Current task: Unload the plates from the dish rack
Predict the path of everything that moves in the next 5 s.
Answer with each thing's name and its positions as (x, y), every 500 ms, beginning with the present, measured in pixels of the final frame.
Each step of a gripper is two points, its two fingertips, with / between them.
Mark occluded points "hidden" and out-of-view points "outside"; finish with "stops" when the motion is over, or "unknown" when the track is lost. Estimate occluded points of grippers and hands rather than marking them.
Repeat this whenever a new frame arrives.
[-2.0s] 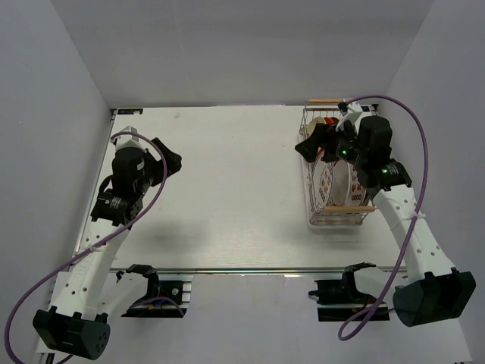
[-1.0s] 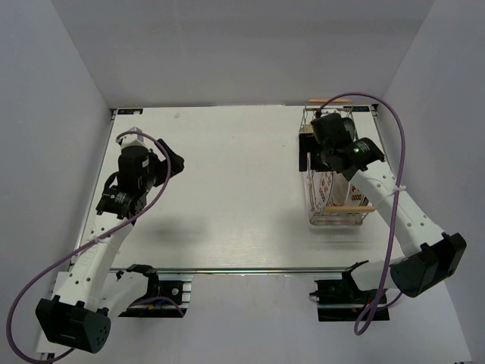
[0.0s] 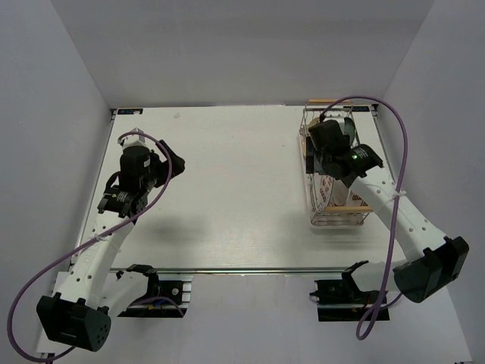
white plate with red characters: (324, 180) (324, 180) (325, 171) (319, 141) (265, 159) (244, 159) (236, 166) (233, 170) (235, 179) (237, 186) (235, 188)
robot's left gripper: (161, 172)/(182, 160) (162, 173)/(183, 161) (162, 173)/(184, 161) (167, 173)/(188, 162) (192, 165)/(210, 160) (204, 173)/(219, 170) (212, 172)/(214, 171) (207, 173)/(208, 173) (215, 183)/(215, 183) (217, 187)/(217, 187) (205, 194)/(218, 188)
robot's right gripper: (314, 165)/(335, 164) (329, 177)/(336, 177) (335, 168)/(336, 168) (342, 130)/(343, 130) (281, 155)/(281, 155) (264, 152)/(264, 152) (255, 159)/(255, 159) (267, 150)/(287, 151) (311, 152)/(338, 155) (328, 162)/(355, 166) (334, 171)/(356, 174)

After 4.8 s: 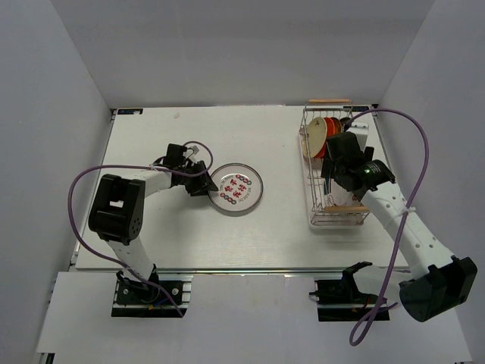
white plate with green and red rim: (337, 180) (337, 180) (337, 179) (330, 150) (281, 157) (250, 167) (240, 169) (234, 181) (233, 187) stops
robot's left gripper: (210, 193)/(218, 189) (196, 188)/(215, 180) (186, 168)/(206, 159) (191, 165)/(210, 158) (203, 164)/(220, 160) (212, 173)/(221, 170) (215, 172)/(215, 172) (210, 183)/(210, 183) (208, 189)/(211, 187) (197, 189)/(216, 179) (186, 179)/(206, 169)
robot's right gripper: (332, 169)/(357, 173) (340, 176)/(353, 177) (348, 176)/(350, 176) (349, 142)/(351, 142) (291, 146)/(293, 146) (260, 161)/(261, 161) (257, 160)/(270, 162) (309, 147)/(334, 149) (337, 164)/(364, 171) (345, 172)/(374, 178) (341, 172)/(369, 176)

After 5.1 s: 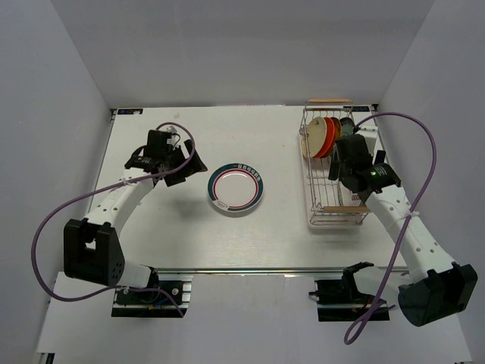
white plate with red characters: (352, 182) (352, 182) (351, 181) (344, 159) (320, 139) (265, 167) (254, 174) (238, 178) (233, 179) (237, 185) (239, 186)
robot's left gripper: (186, 179)/(206, 169) (188, 179)/(208, 169) (192, 179)/(211, 169) (193, 175)/(212, 165) (205, 171)/(222, 163) (221, 171)/(234, 168) (231, 174)/(231, 174) (217, 182)/(217, 182) (210, 182)/(215, 180) (207, 189)/(225, 183) (201, 188)/(223, 181)
robot's right gripper: (342, 172)/(369, 177) (356, 172)/(364, 174) (363, 174)/(367, 174) (363, 155)/(364, 155) (343, 133)/(344, 133) (283, 159)/(283, 159) (273, 160)/(287, 161) (311, 150)/(336, 153) (336, 155)/(363, 162) (354, 160)/(382, 169) (357, 169)/(379, 174)

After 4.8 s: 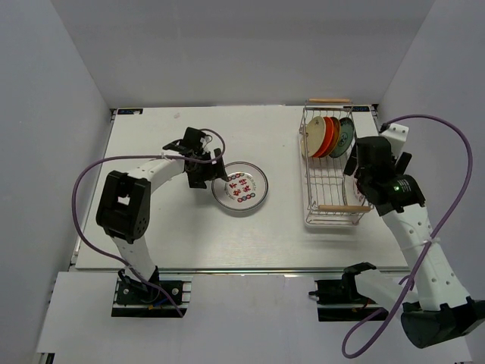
white plate with red characters: (356, 180) (356, 180) (356, 180) (353, 158) (312, 143) (269, 155) (251, 167) (245, 171) (239, 177) (236, 183) (239, 185)
robot's left gripper: (207, 187)/(227, 180) (191, 175)/(214, 168) (186, 174)/(209, 166) (186, 172)/(209, 164) (193, 165)/(215, 158) (208, 164)/(227, 160) (223, 170)/(224, 170) (218, 170)/(218, 170) (218, 179)/(218, 179) (209, 184)/(222, 178) (207, 188)/(228, 181)
robot's right gripper: (358, 165)/(387, 174) (356, 172)/(376, 175) (368, 175)/(370, 175) (371, 165)/(372, 165) (349, 127)/(350, 127) (287, 163)/(288, 163) (276, 162)/(276, 163) (288, 149)/(306, 153) (318, 153)/(342, 161) (318, 157)/(342, 164) (317, 156)/(341, 161)

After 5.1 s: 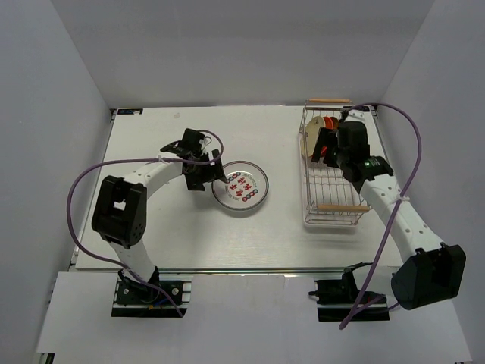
small cream plate: (313, 136) (313, 136) (313, 136) (313, 136) (313, 136) (320, 119) (294, 137) (258, 169) (239, 176) (206, 168) (185, 178)
robot's left gripper: (205, 188)/(226, 181) (179, 179)/(202, 170) (170, 181)/(193, 171) (169, 183)/(192, 173) (168, 183)/(192, 173) (171, 179)/(195, 170) (188, 169)/(210, 162) (210, 178)/(227, 174) (226, 179)/(226, 179) (187, 174)/(187, 174) (159, 192)/(159, 192)
robot's right gripper: (316, 152)/(341, 156) (309, 129)/(334, 130) (308, 127)/(331, 129) (315, 128)/(330, 131) (323, 132)/(324, 132) (333, 120)/(334, 120) (315, 121)/(316, 121) (265, 166)/(265, 166) (255, 172)/(258, 172) (270, 161)/(290, 161) (293, 154)/(316, 156)

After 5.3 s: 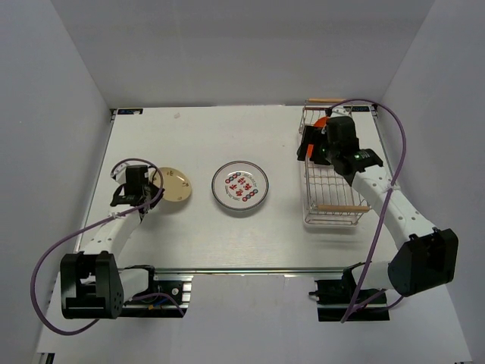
small orange plate: (320, 137) (320, 137) (320, 137) (320, 137) (320, 137) (323, 130) (325, 120) (301, 130) (246, 167) (229, 176) (216, 172)
robot's left gripper: (159, 194)/(159, 194) (158, 203)/(162, 197) (147, 208)/(162, 188) (141, 188)/(157, 167) (141, 189)/(157, 169) (139, 188)/(156, 168) (141, 184)/(158, 165) (185, 172)/(198, 161) (206, 174)/(217, 167) (215, 178)/(215, 178) (184, 172)/(184, 172)
robot's right gripper: (299, 152)/(322, 154) (312, 142)/(336, 145) (314, 134)/(338, 136) (312, 133)/(335, 134) (322, 135)/(332, 136) (334, 136)/(334, 136) (349, 115)/(349, 115) (314, 137)/(314, 137) (260, 166)/(260, 166) (247, 170)/(248, 170) (261, 153)/(282, 154)

